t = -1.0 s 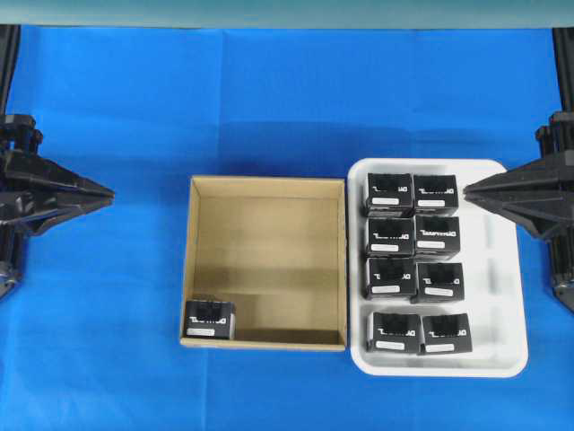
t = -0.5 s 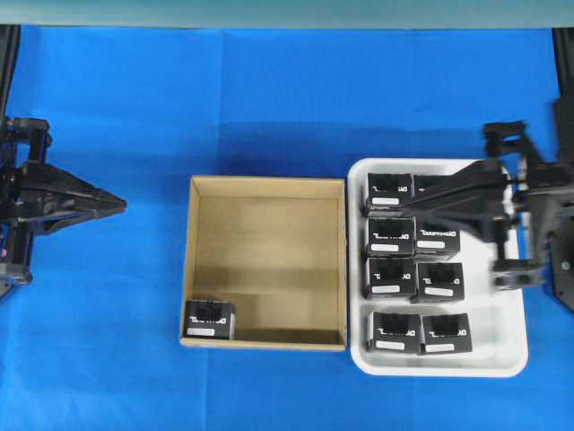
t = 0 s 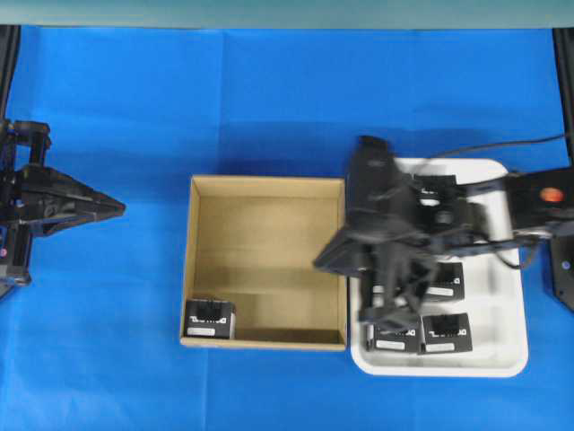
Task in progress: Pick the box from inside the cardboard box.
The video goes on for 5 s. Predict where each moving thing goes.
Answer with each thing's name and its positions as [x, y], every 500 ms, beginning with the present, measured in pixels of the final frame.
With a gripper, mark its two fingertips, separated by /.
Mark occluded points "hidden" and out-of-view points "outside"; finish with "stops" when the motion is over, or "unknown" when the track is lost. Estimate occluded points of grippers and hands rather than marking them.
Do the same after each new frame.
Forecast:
small black box with white label: [210, 320] [210, 320] [210, 320] [210, 320] [210, 320] [211, 314] [213, 304] [216, 295] [219, 295] [222, 299] [224, 303]
left gripper: [125, 207]/[125, 211] [116, 215]/[116, 219] [79, 210]/[79, 214] [69, 212]/[69, 215] stops
right gripper: [315, 261]/[316, 266] [296, 221]/[285, 316] [260, 240]/[244, 323] [225, 251]/[214, 329] [221, 259]/[212, 334] [221, 257]/[213, 330] [224, 250]/[215, 320] [227, 242]/[218, 311] [225, 251]/[221, 314] [222, 264]/[225, 320] [220, 278]/[228, 324]

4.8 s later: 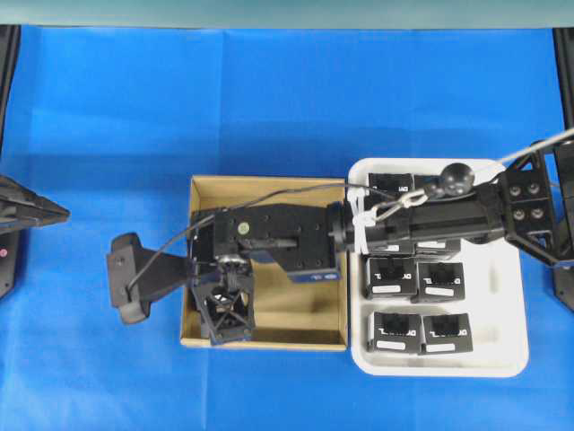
small black box with white label: [224, 301] [224, 307] [223, 308] [220, 290] [230, 265] [342, 240] [461, 241] [504, 237] [485, 233] [483, 238] [483, 239]
right gripper: [220, 274]/[228, 323] [220, 286]/[229, 327] [221, 288]/[225, 328] [222, 270]/[219, 310] [235, 245]/[226, 285] [347, 220]/[340, 259] [465, 221]/[460, 261] [508, 217]/[506, 257] [489, 214]/[489, 253] [487, 217]/[487, 259] [505, 189]/[503, 239]

